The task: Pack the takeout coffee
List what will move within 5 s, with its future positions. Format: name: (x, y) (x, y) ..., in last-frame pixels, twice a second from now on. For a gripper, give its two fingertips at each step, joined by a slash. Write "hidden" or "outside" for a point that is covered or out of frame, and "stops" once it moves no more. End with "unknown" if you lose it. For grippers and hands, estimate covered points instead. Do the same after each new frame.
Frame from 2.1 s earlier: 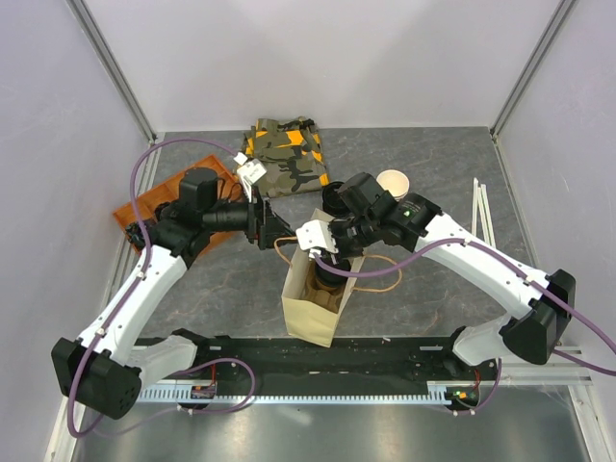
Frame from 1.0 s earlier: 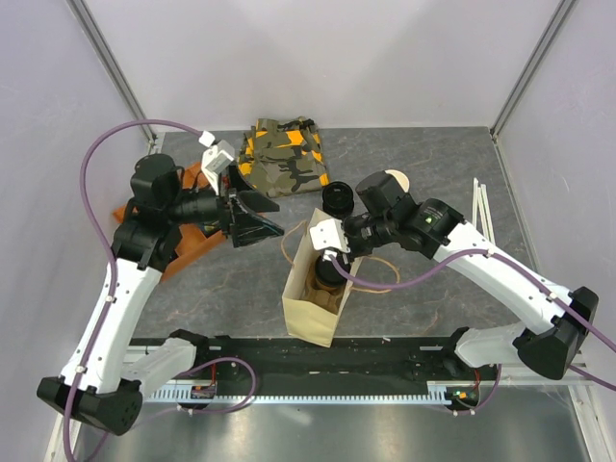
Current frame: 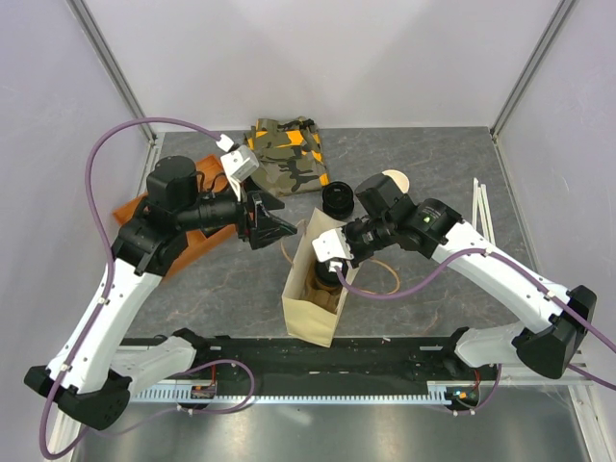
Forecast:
paper bag with handles: (321, 278) (313, 276) (310, 275) (311, 275) (311, 275) (311, 275) (310, 275) (307, 274) (306, 274) (308, 274) (312, 272)
coffee cup with black lid: (329, 275) (321, 272) (318, 270) (321, 267) (321, 269) (320, 270) (319, 270) (318, 270) (318, 269) (320, 269) (324, 269)
robot's left gripper: (285, 204)/(297, 228) (292, 215)/(298, 225) (295, 220)/(295, 220) (294, 223)/(294, 223) (287, 226)/(287, 226) stops
robot's right gripper: (329, 253)/(329, 253) (331, 260)/(331, 260) (326, 254)/(326, 254) (310, 238)/(310, 238) (306, 257)/(306, 257) (309, 258)/(309, 258) (310, 258)/(310, 258) (307, 257)/(307, 257) (308, 256)/(308, 256) (308, 254)/(308, 253) (315, 248)/(315, 248)

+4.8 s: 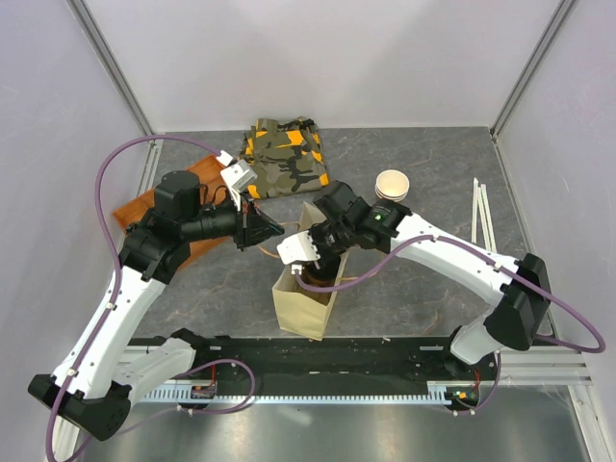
paper bag with handles: (310, 272) (315, 272) (317, 271) (318, 271) (319, 271) stops
robot's left gripper: (284, 229)/(284, 229) (284, 229)/(284, 229) (284, 230)/(284, 230) (284, 229)/(284, 229) (284, 229)/(284, 229) (284, 229)/(284, 229) (285, 229)/(285, 229) (286, 229)/(286, 229) (282, 210)/(297, 231) (279, 184)/(297, 207) (223, 136)/(249, 142)
robot's right gripper: (311, 248)/(311, 248) (317, 247)/(317, 247) (323, 255)/(323, 255) (323, 257)/(323, 257) (323, 257)/(323, 257) (324, 253)/(324, 253) (325, 252)/(325, 252) (319, 240)/(319, 240) (321, 215)/(321, 214) (350, 198)/(364, 167) (445, 171)/(471, 161)

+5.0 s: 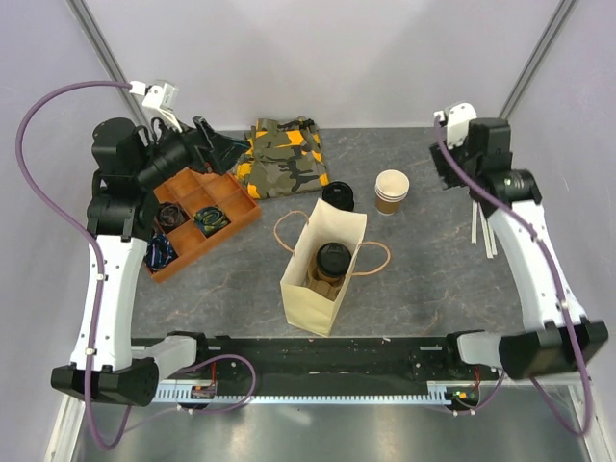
white wrapped straw: (475, 211) (475, 211) (474, 210) (473, 208) (473, 161) (445, 127) (371, 167) (330, 211) (318, 250) (316, 264) (316, 264)
robot's left gripper: (223, 136)/(249, 142) (214, 160)/(242, 163) (219, 164)/(245, 165) (219, 165)/(245, 168) (220, 173)/(246, 176) (218, 192)/(245, 199) (215, 203)/(242, 212) (211, 208)/(240, 218) (211, 209)/(240, 220) (216, 194)/(244, 200) (220, 182)/(247, 181)
robot's right gripper: (445, 171)/(471, 161) (470, 213)/(480, 212) (474, 219)/(480, 218) (474, 217)/(476, 217) (471, 187)/(471, 187) (430, 135)/(430, 135) (369, 183)/(369, 183) (330, 226)/(330, 226) (325, 240)/(334, 224) (357, 162)/(388, 144) (434, 168)/(466, 169)

